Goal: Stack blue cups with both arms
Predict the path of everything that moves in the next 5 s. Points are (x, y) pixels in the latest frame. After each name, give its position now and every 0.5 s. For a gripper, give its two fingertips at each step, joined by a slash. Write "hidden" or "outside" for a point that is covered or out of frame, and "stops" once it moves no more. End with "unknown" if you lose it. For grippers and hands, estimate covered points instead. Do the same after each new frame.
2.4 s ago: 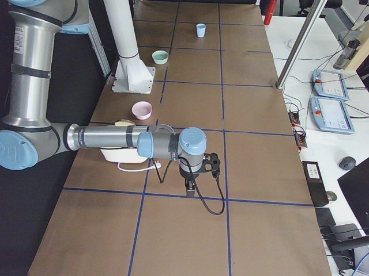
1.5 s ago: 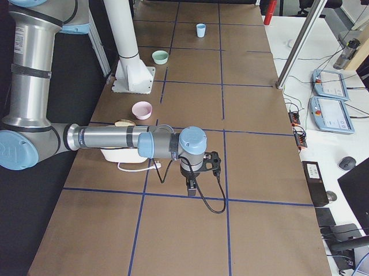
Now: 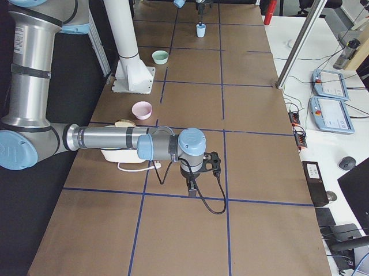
light blue cup: (201, 30) (201, 30) (202, 32) (206, 35) (205, 55) (203, 67) (201, 71) (199, 75) stops
robot's left gripper: (201, 22)/(201, 27) (200, 25)/(200, 29) (200, 29)/(200, 29) (206, 33)/(206, 33) (205, 53)/(205, 53) (201, 69)/(201, 70) (198, 73)/(198, 74) (199, 65)/(199, 71) (207, 39)/(205, 45) (210, 8)/(207, 13) outside
robot's right gripper: (189, 172)/(191, 192) (188, 173)/(190, 193) (188, 173)/(190, 193) (188, 174)/(190, 194) (187, 174)/(189, 194) (187, 174)/(188, 194) (187, 174)/(188, 194) (187, 173)/(189, 193) (189, 169)/(192, 189) (194, 162)/(195, 181) (198, 150)/(199, 168)

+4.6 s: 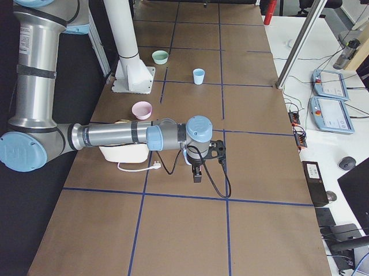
light blue cup: (191, 156) (191, 156) (191, 156) (191, 156) (194, 148) (201, 128) (209, 108) (206, 90) (202, 72) (199, 69) (199, 73)
robot's left gripper: (209, 4)/(205, 9) outside stops
robot's right gripper: (194, 160)/(196, 179) (199, 148)/(200, 165) (199, 148)/(199, 165) (191, 154)/(191, 170) (191, 159)/(191, 167) (193, 155)/(193, 155) (207, 115)/(207, 115) (204, 81)/(204, 82) (199, 70)/(199, 70) (198, 70)/(198, 70) (197, 68)/(194, 73)

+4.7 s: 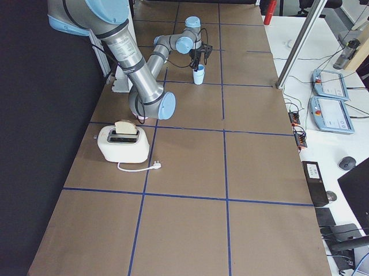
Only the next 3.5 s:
robot's right gripper: (197, 70)/(196, 71) (200, 67)/(196, 75) (217, 87)/(216, 98) (219, 133)/(223, 148) (193, 168)/(197, 187) (183, 174)/(185, 194) stops

